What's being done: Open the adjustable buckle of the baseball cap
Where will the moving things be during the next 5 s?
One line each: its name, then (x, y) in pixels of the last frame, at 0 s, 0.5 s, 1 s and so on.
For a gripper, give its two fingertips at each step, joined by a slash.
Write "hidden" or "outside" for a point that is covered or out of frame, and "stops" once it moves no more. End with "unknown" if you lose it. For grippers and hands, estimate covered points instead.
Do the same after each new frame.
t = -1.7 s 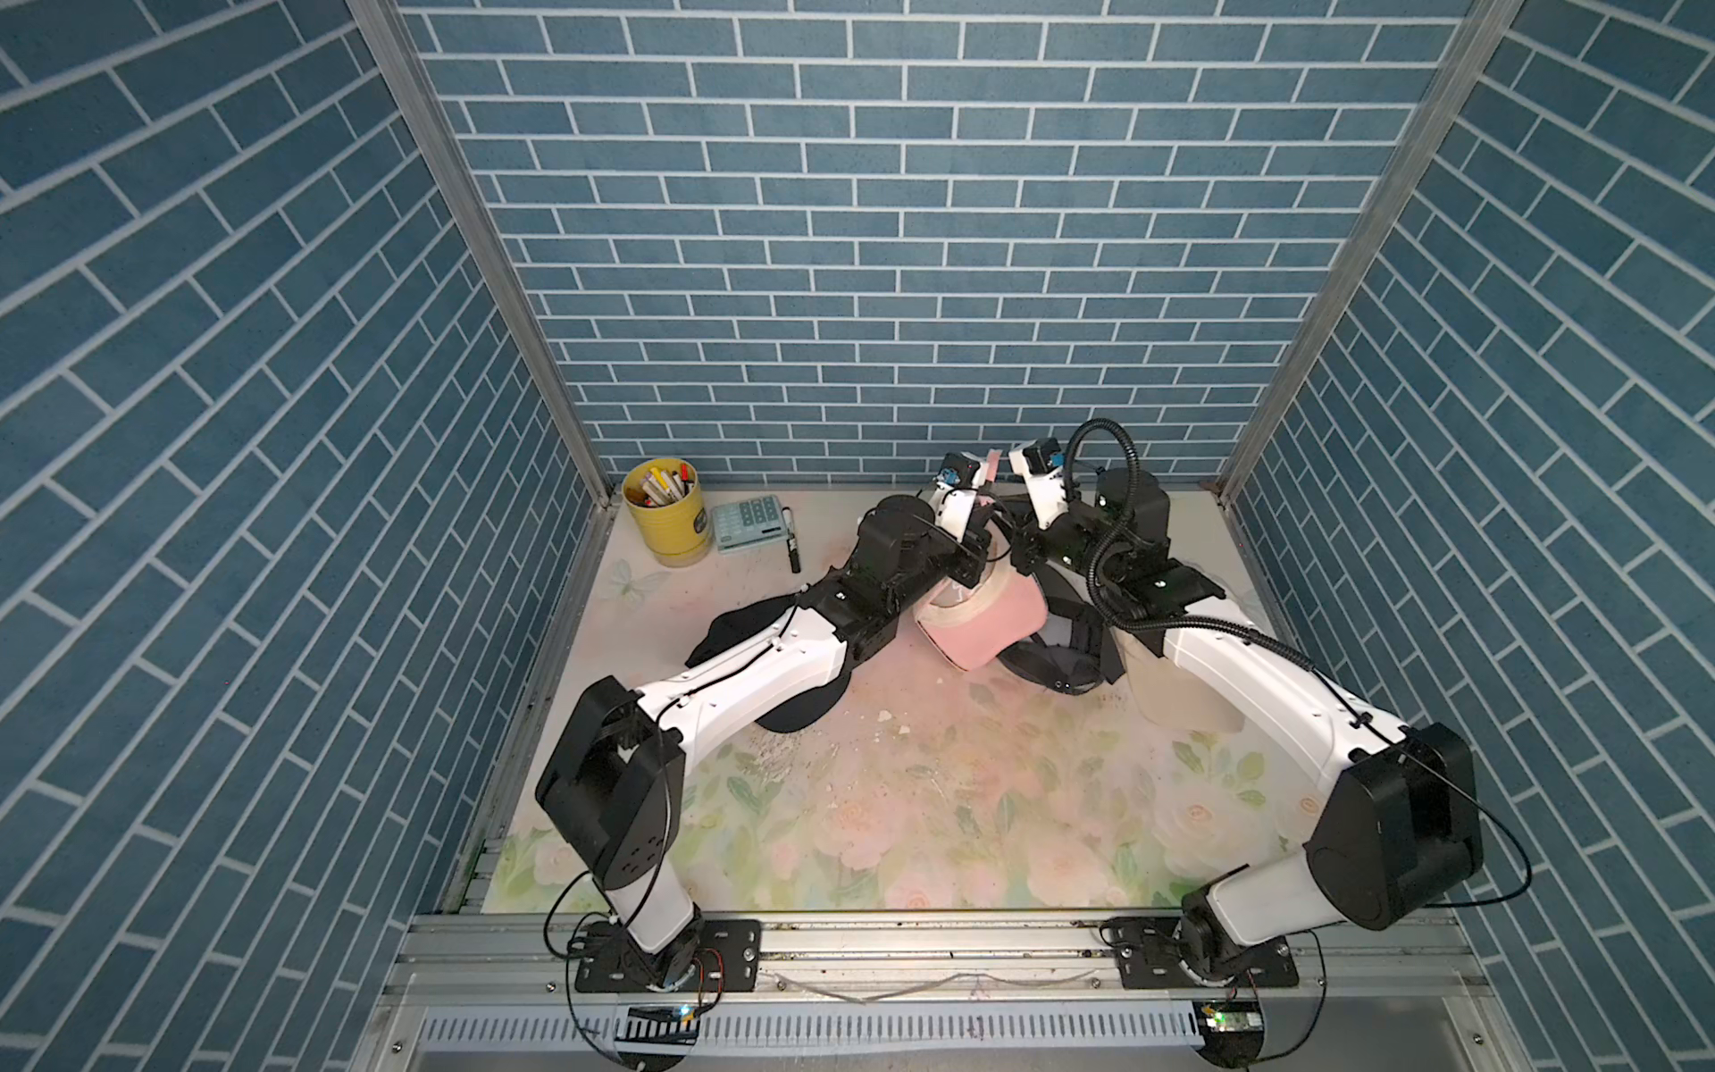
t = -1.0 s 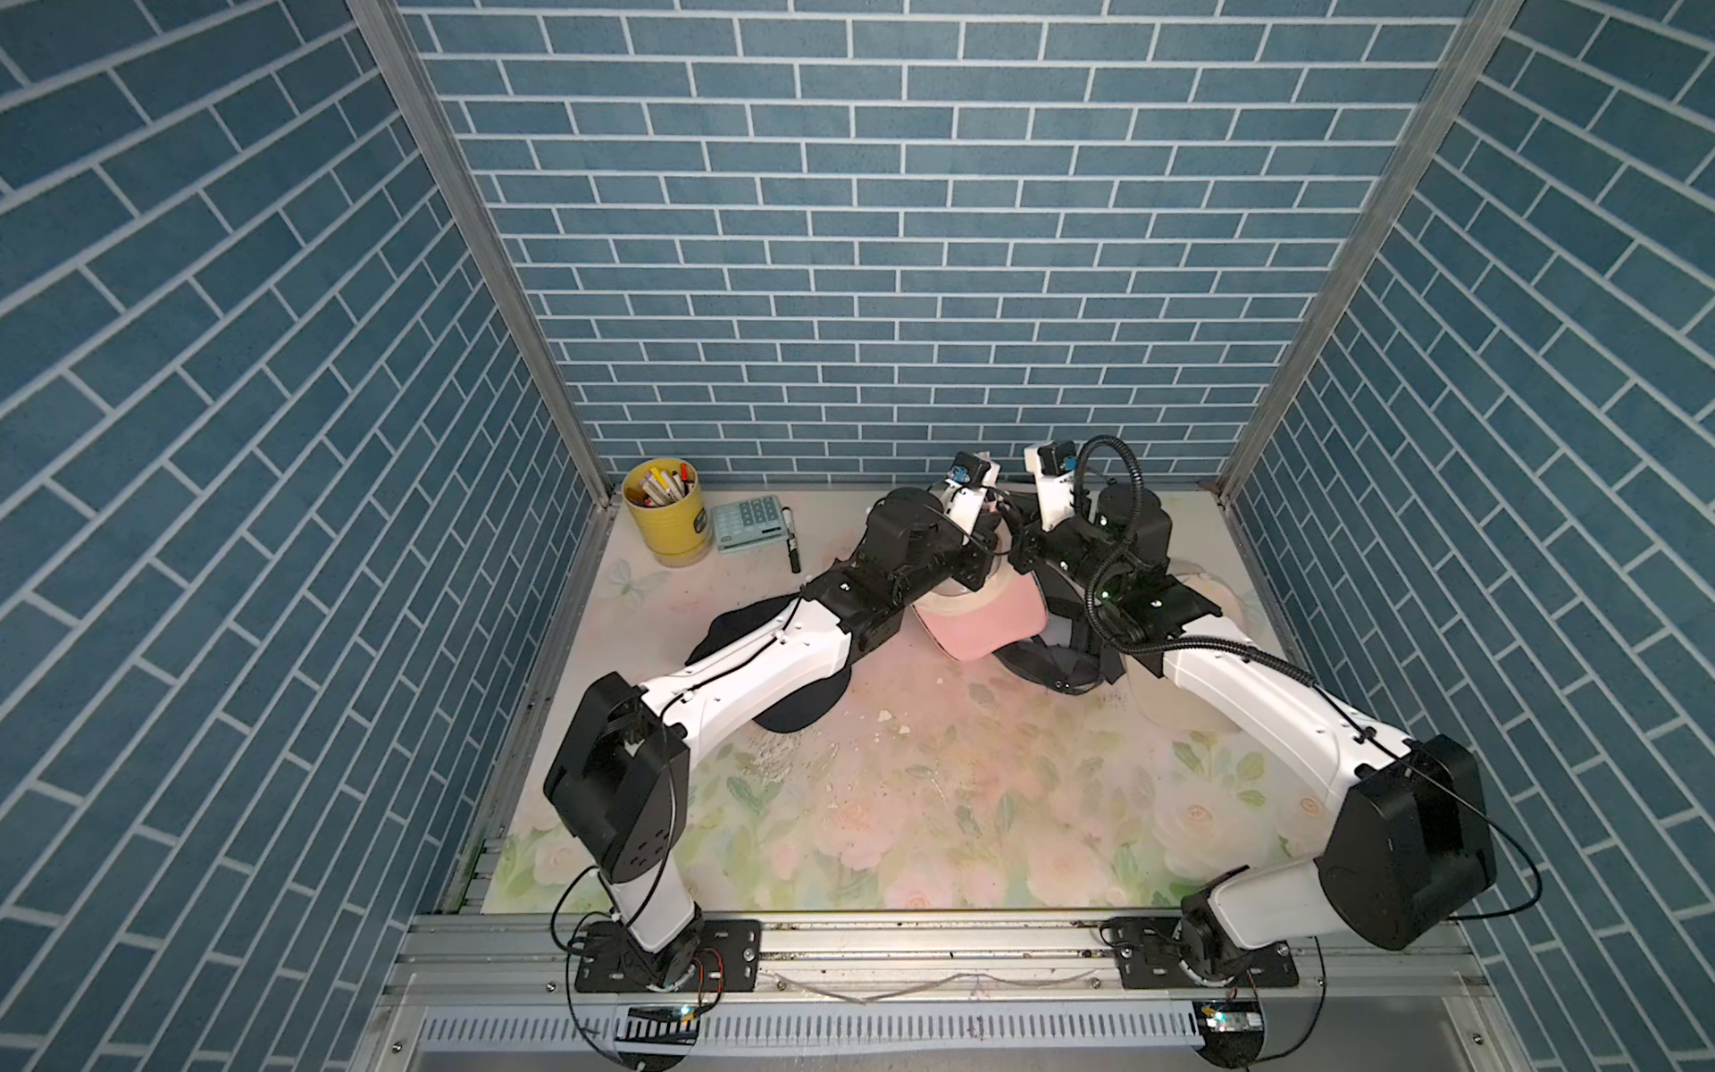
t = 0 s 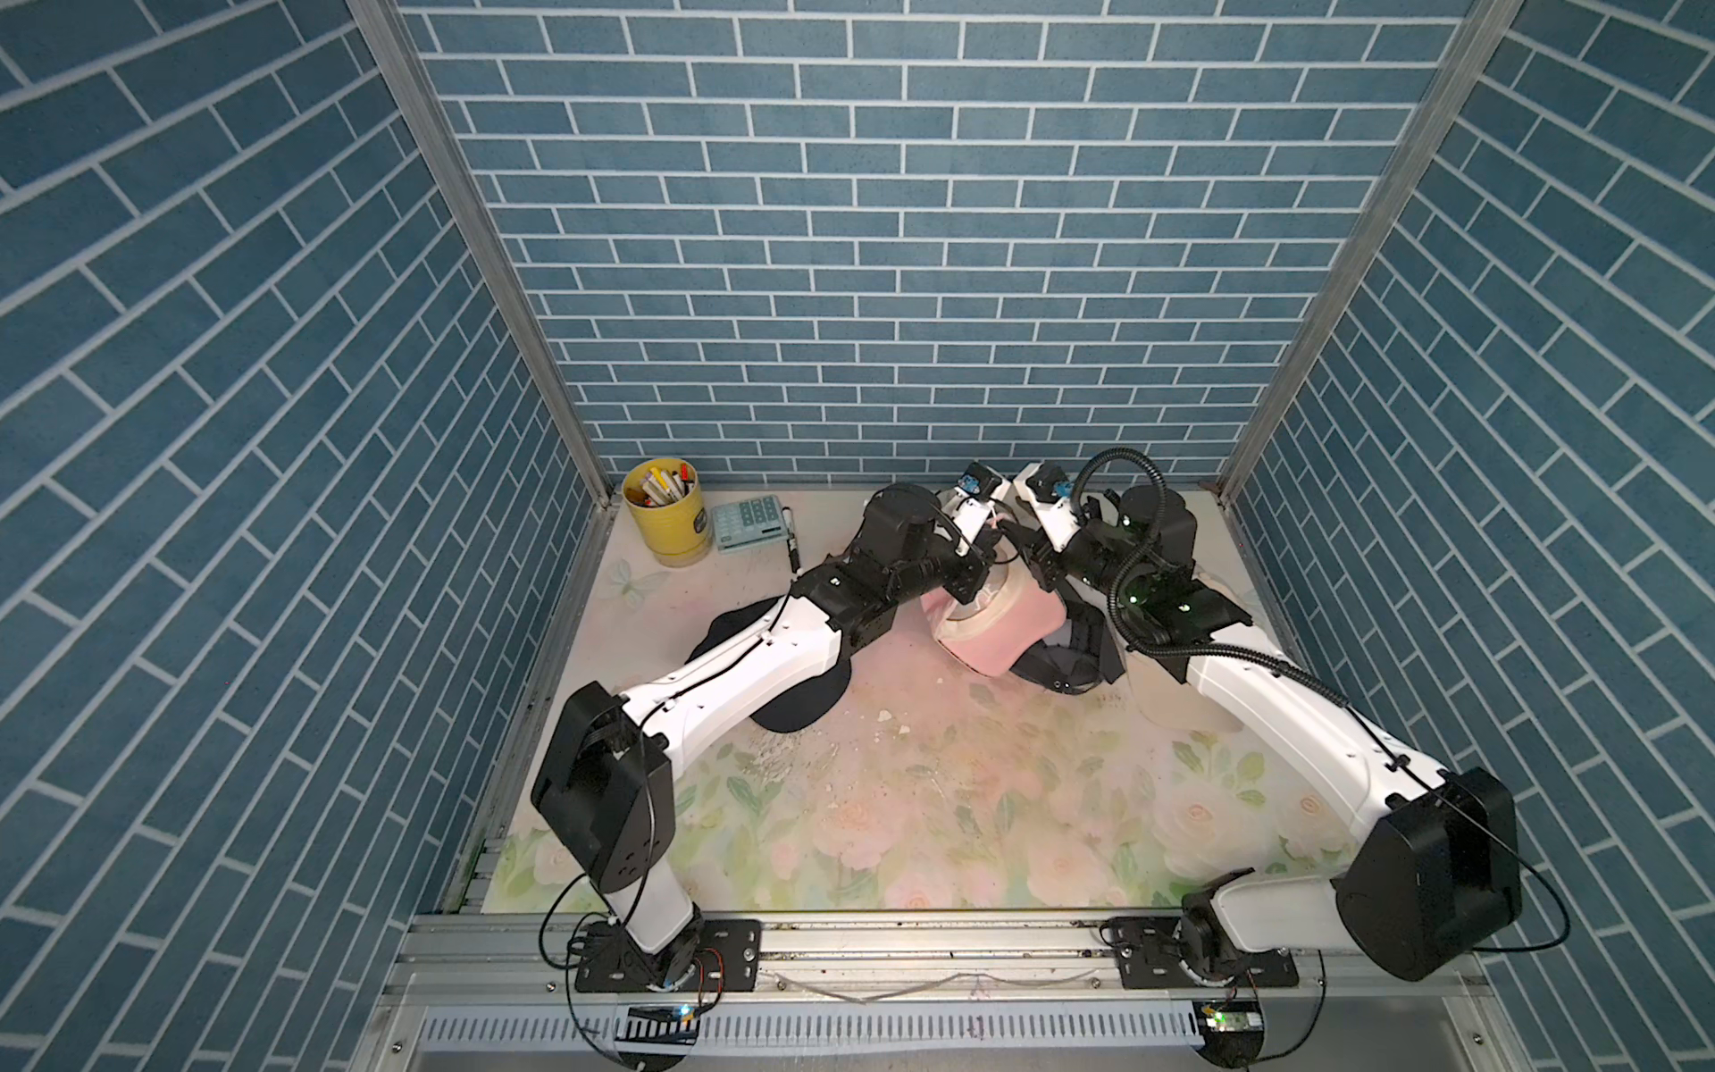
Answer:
pink baseball cap: (991, 606) (991, 606) (969, 596) (969, 596) (1011, 617) (1008, 611) (1008, 587) (999, 586) (1011, 566) (1022, 547) (1028, 534)
robot's left gripper: (996, 531)/(998, 533) (995, 536)/(997, 538) (976, 517)/(978, 518) (985, 516)/(987, 518) (1011, 528)/(1012, 531) (1020, 532)/(1022, 534) (1017, 529)/(1018, 531) (1018, 526)/(1020, 529) (1014, 535)/(1029, 548) (1007, 566)/(1008, 568) (910, 514)/(970, 541)
robot's right gripper: (995, 523)/(1013, 504) (1000, 537)/(1015, 516) (1009, 550)/(1024, 528) (1005, 547)/(1020, 523) (998, 540)/(1011, 521) (1010, 529)/(1012, 526) (1028, 501)/(1029, 501) (1021, 496)/(1022, 496) (1030, 491)/(1032, 491) (1048, 482)/(1049, 481) (1080, 458)/(1081, 458)

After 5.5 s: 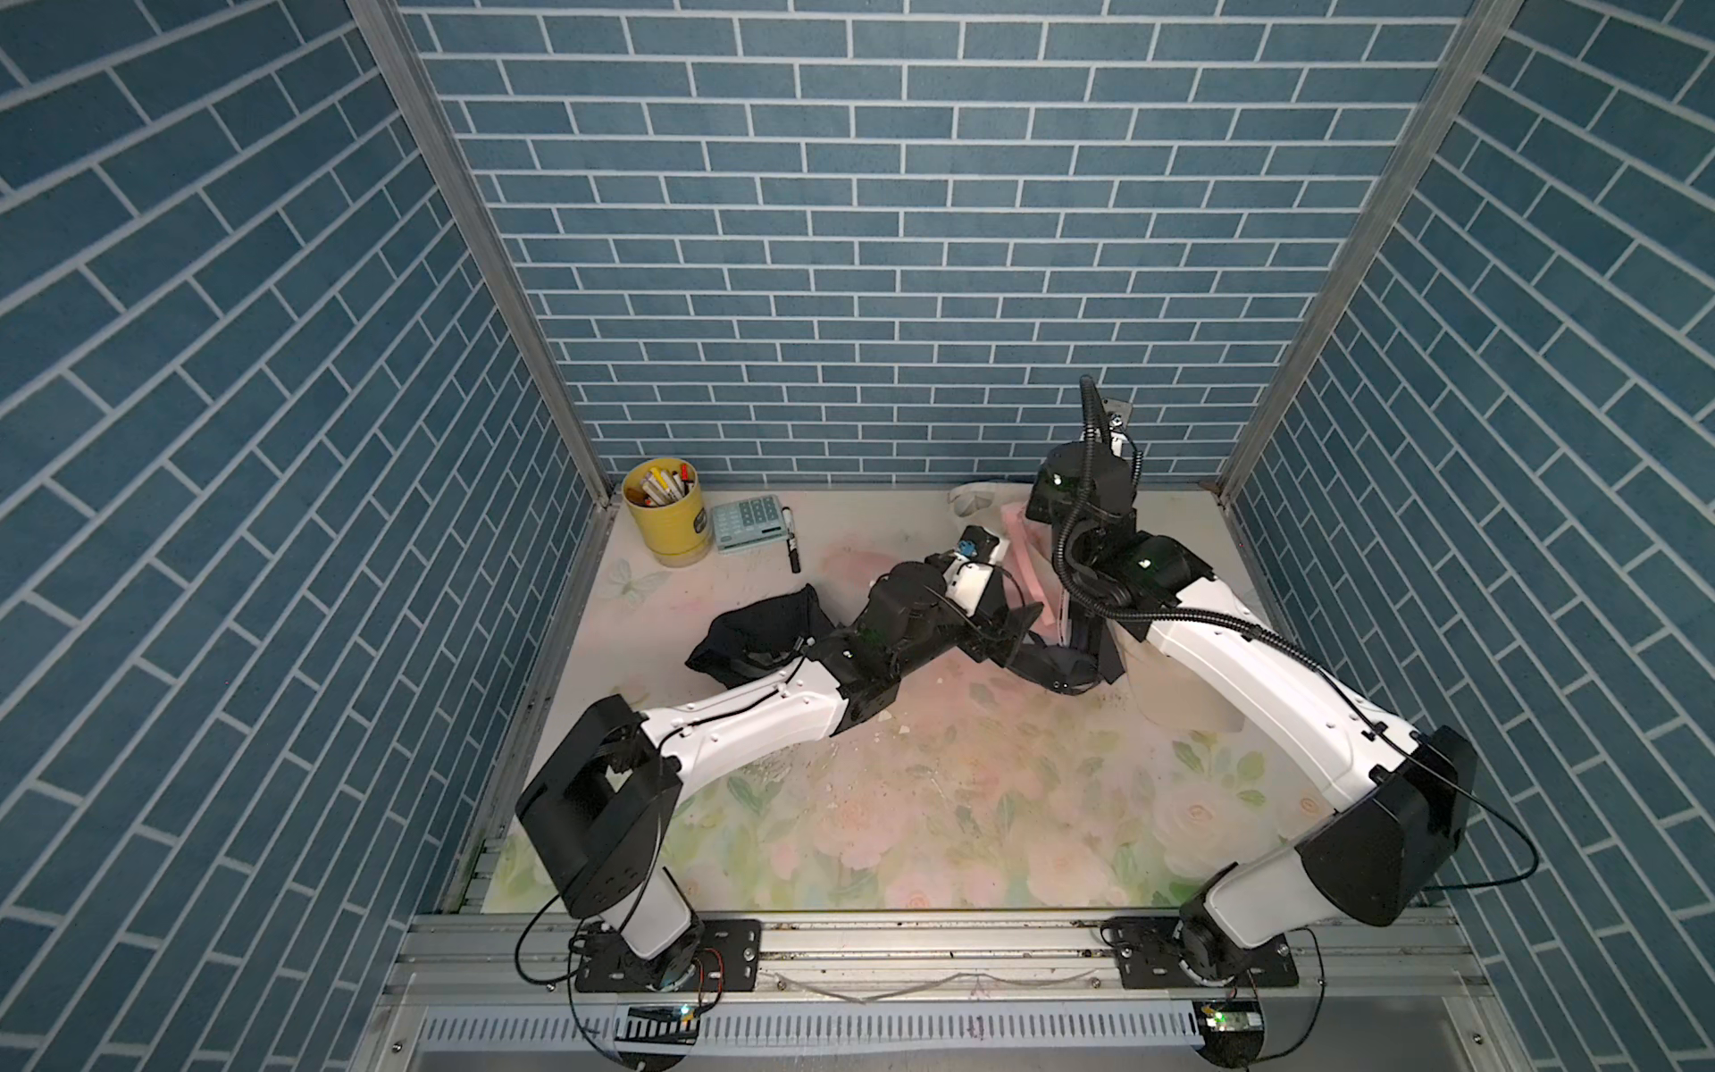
pink baseball cap: (1050, 549) (1050, 555) (1050, 562) (984, 617) (961, 674) (955, 694) (927, 704) stops
robot's left gripper: (985, 567)/(1042, 610) (1014, 567)/(1069, 599) (1034, 593)/(1036, 595) (967, 654)/(969, 655) (938, 706)/(939, 706) (916, 708)/(945, 698) (859, 729)/(917, 724) (840, 693)/(907, 698) (862, 610)/(928, 623) (946, 568)/(1000, 582) (955, 602)/(1004, 606)
robot's right gripper: (1075, 462)/(1077, 462) (1082, 481)/(1083, 482) (1076, 490)/(1082, 492) (1090, 480)/(1147, 491) (1071, 506)/(1129, 508) (1078, 516)/(1136, 518) (1067, 526)/(1124, 526) (1082, 535)/(1136, 537) (1083, 554)/(1132, 553) (1078, 591)/(1120, 590) (1072, 595)/(1113, 594)

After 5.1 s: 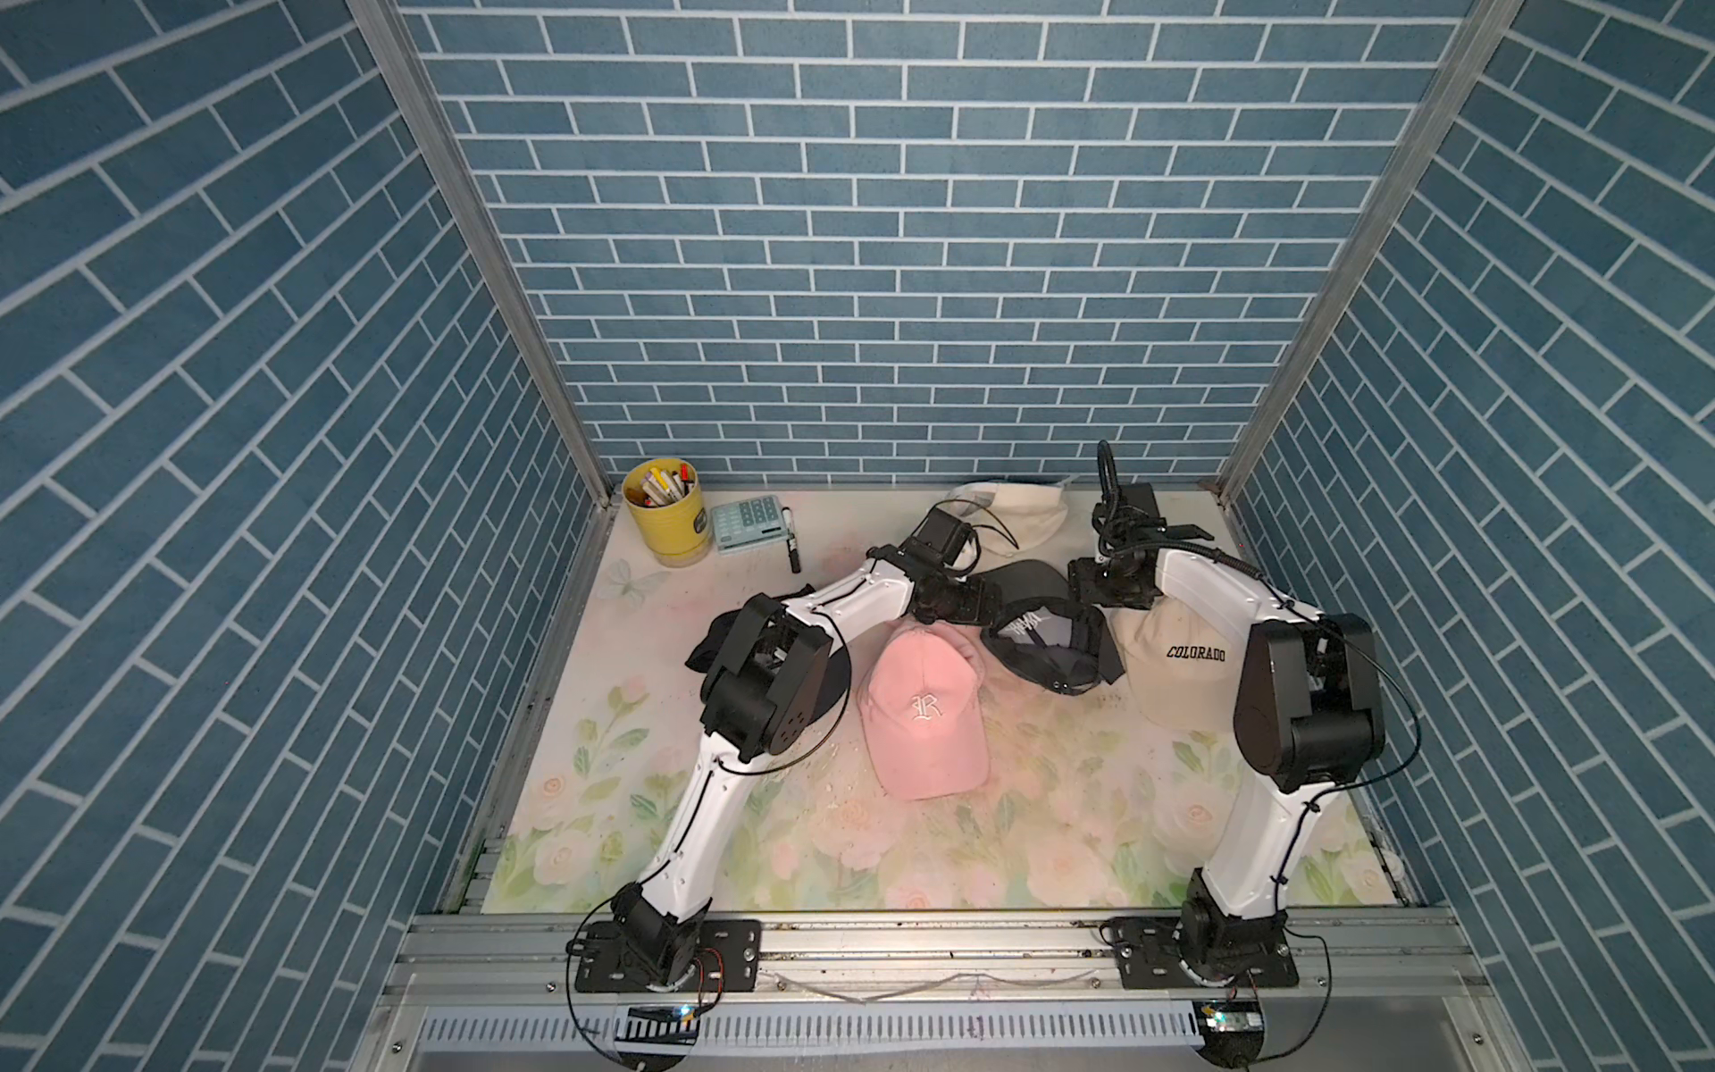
dark gray baseball cap: (1048, 630) (1050, 632) (1042, 600) (1056, 511) (1050, 488) (1061, 508) (1050, 554) (1007, 577) (1016, 583) (1006, 572) (1000, 537)
robot's left gripper: (955, 610)/(1002, 613) (985, 601)/(996, 601) (1004, 551)/(1006, 552) (1005, 466)/(1008, 467) (982, 471)/(984, 471) (947, 491)/(979, 490) (948, 496)/(1004, 523) (958, 524)/(1009, 565) (966, 517)/(1018, 557) (972, 507)/(1010, 530) (983, 500)/(985, 501)
robot's right gripper: (1071, 595)/(1113, 594) (1075, 593)/(1117, 592) (1100, 587)/(1142, 592) (1094, 557)/(1132, 568) (1113, 523)/(1126, 528) (1125, 492)/(1125, 492) (1059, 517)/(1059, 517) (1036, 515)/(1036, 515) (1027, 517)/(1027, 517) stops

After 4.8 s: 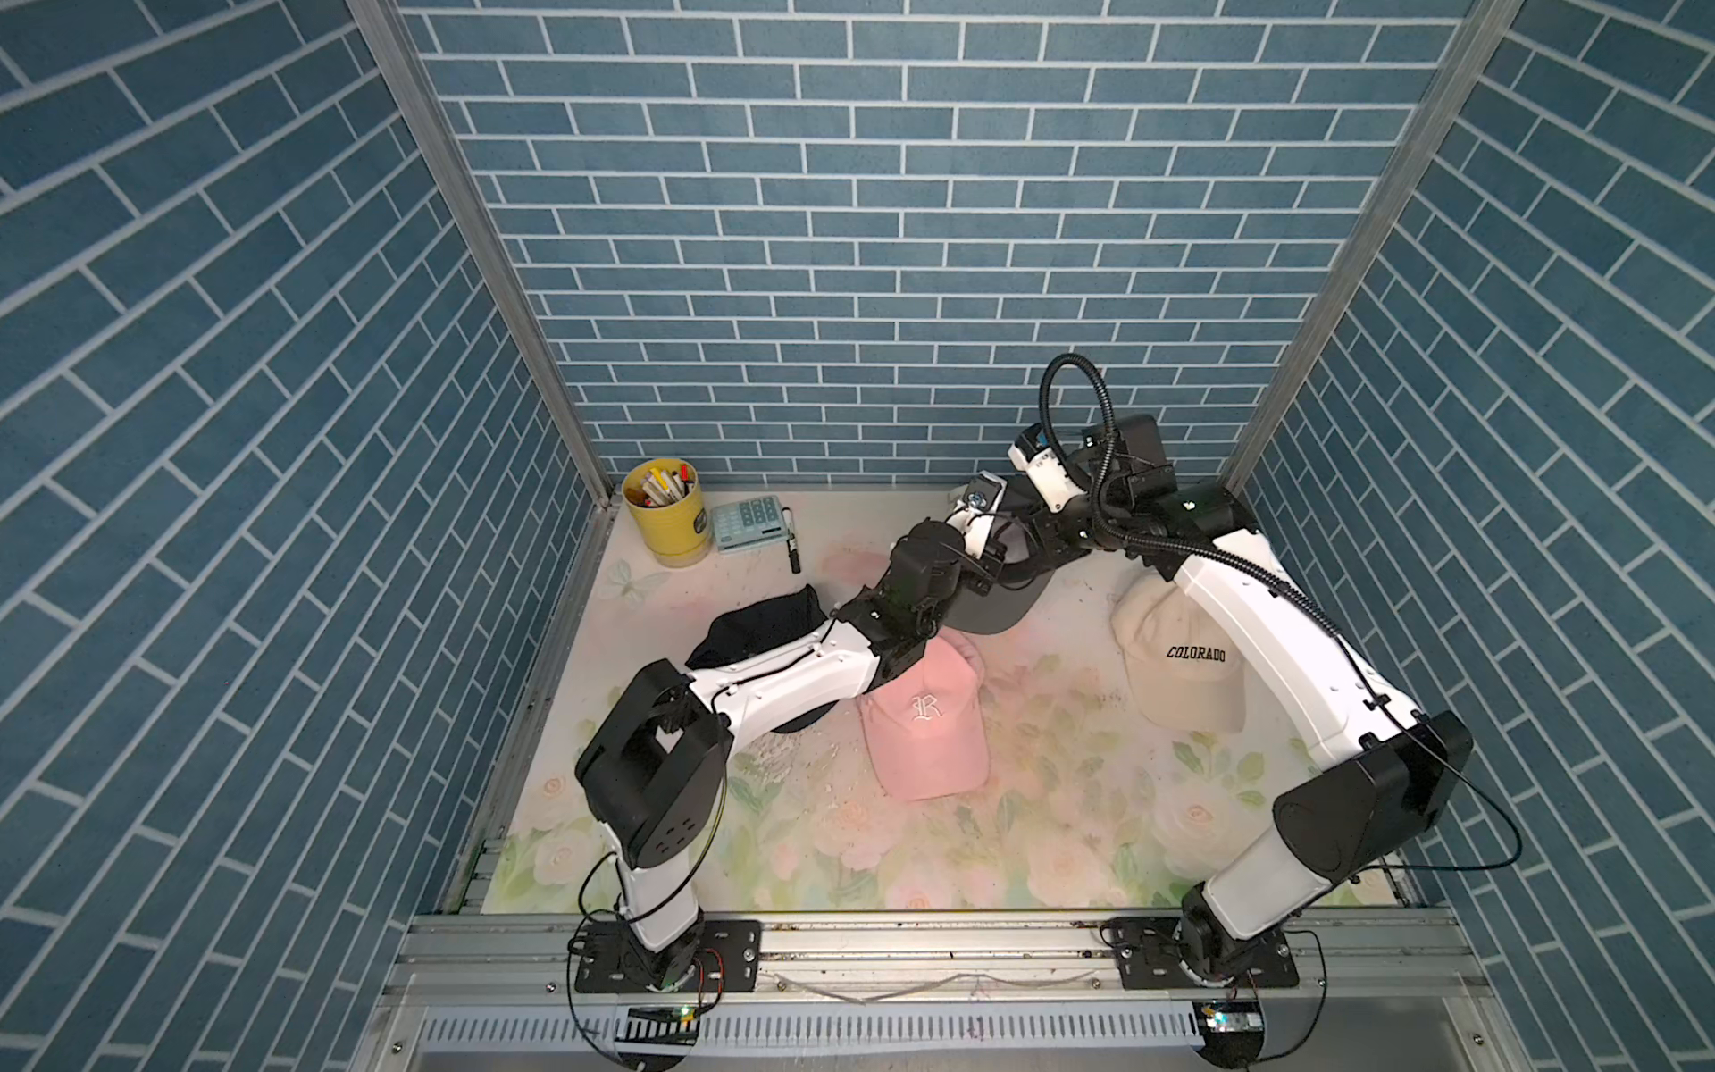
dark gray baseball cap: (1005, 555) (994, 510) (991, 503) (998, 507) (1000, 509) (991, 522) (982, 517) (976, 517) (973, 525) (957, 571) (989, 563)
robot's left gripper: (987, 512)/(988, 512) (968, 464)/(970, 465) (941, 455)/(943, 455) (957, 462)/(959, 463) (957, 467)/(959, 468) (950, 478)/(952, 478) (951, 459)/(953, 459) (952, 465)/(954, 465) (952, 470)/(954, 471) (922, 499)/(958, 509) (949, 512)/(993, 537)
robot's right gripper: (1025, 522)/(1025, 522) (1025, 523)/(1049, 511) (1093, 510)/(1119, 497) (1081, 532)/(1104, 517) (1071, 519)/(1093, 505) (1062, 519)/(1081, 505) (1024, 549)/(1042, 529) (984, 551)/(998, 530) (999, 512)/(999, 512) (1015, 499)/(1015, 499) (1002, 510)/(1002, 510)

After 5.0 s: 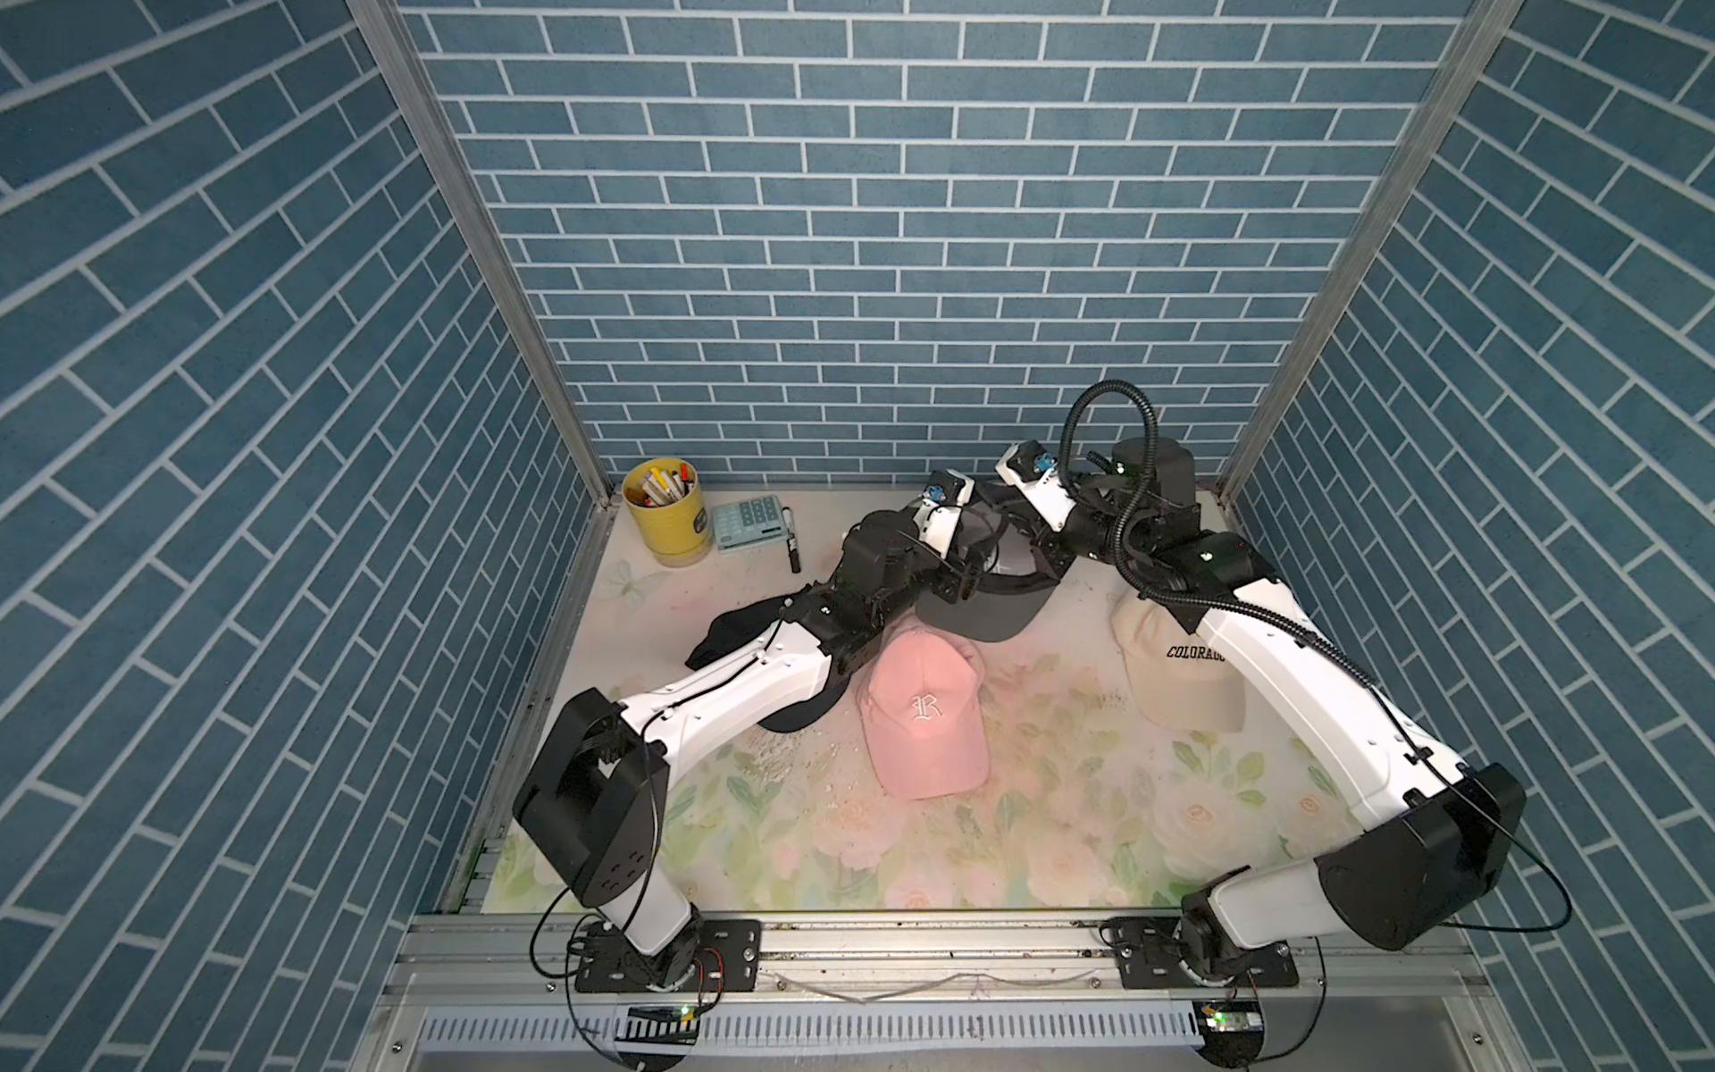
robot's left gripper: (949, 512)/(993, 537) (922, 489)/(974, 520) (969, 481)/(999, 506) (990, 495)/(992, 497) (980, 443)/(982, 443) (977, 423)/(980, 423) (980, 433)/(982, 434) (957, 470)/(959, 471) (952, 475)/(954, 476) (954, 470)/(956, 471) (914, 479)/(963, 495)
robot's right gripper: (1002, 510)/(1002, 510) (1005, 502)/(1005, 502) (1002, 508)/(1002, 508) (1027, 508)/(1041, 493) (1047, 564)/(1086, 534) (1017, 560)/(1054, 526) (1025, 516)/(1056, 493) (1046, 490)/(1047, 489) (1047, 481)/(1053, 478) (1035, 476)/(1041, 472) (1036, 479)/(1037, 479)

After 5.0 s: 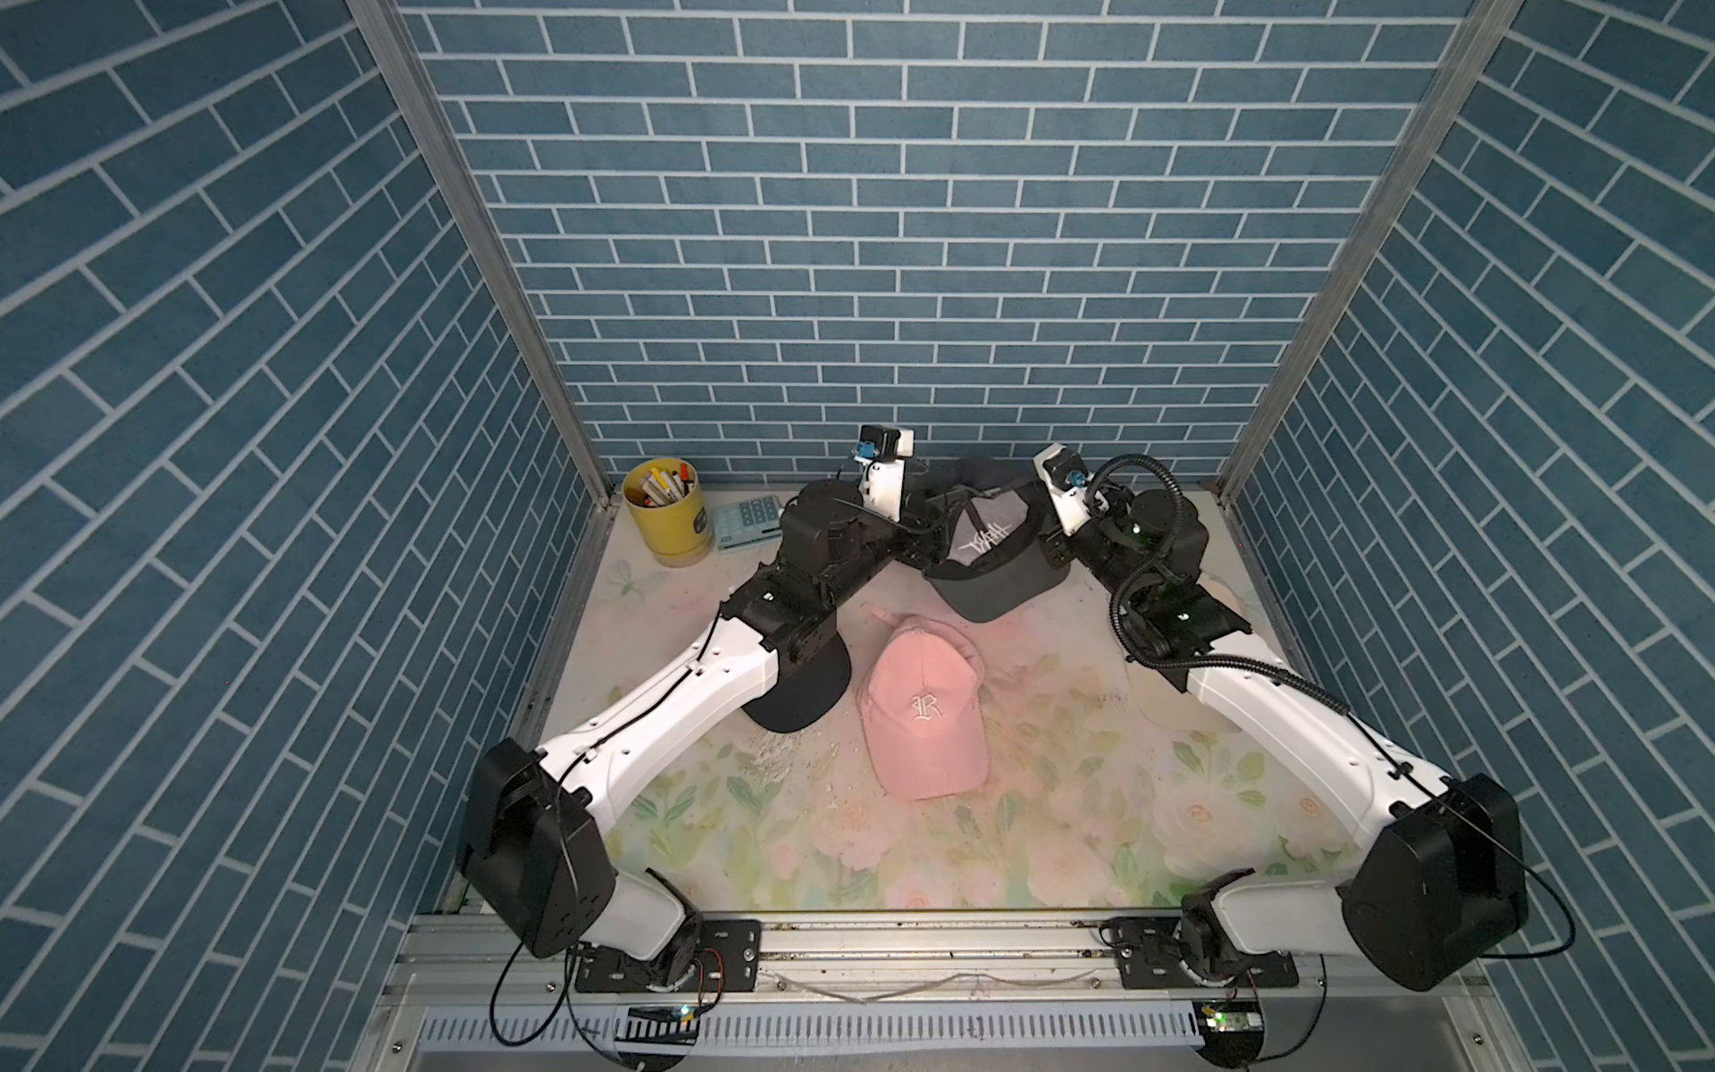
dark gray baseball cap: (989, 539) (1008, 544) (994, 568) (996, 567) (1001, 562) (1021, 546) (1038, 532) (1043, 528) (1048, 524) (1044, 525) (1025, 536)
robot's left gripper: (914, 479)/(963, 495) (936, 484)/(975, 524) (992, 500)/(1021, 539) (1015, 501)/(1035, 534) (1027, 524)/(1027, 524) (997, 516)/(998, 517) (960, 496)/(989, 524) (929, 497)/(987, 534) (993, 499)/(1051, 543) (997, 497)/(1028, 517) (986, 491)/(987, 491)
robot's right gripper: (1036, 479)/(1037, 479) (1032, 489)/(1032, 489) (1023, 502)/(1023, 502) (1021, 504)/(1021, 504) (1023, 503)/(1023, 503) (1046, 489)/(1046, 489) (1070, 466)/(1070, 466) (1080, 442)/(1080, 442) (1076, 447)/(1076, 447) (1068, 458)/(1068, 458) (1063, 473)/(1063, 473)

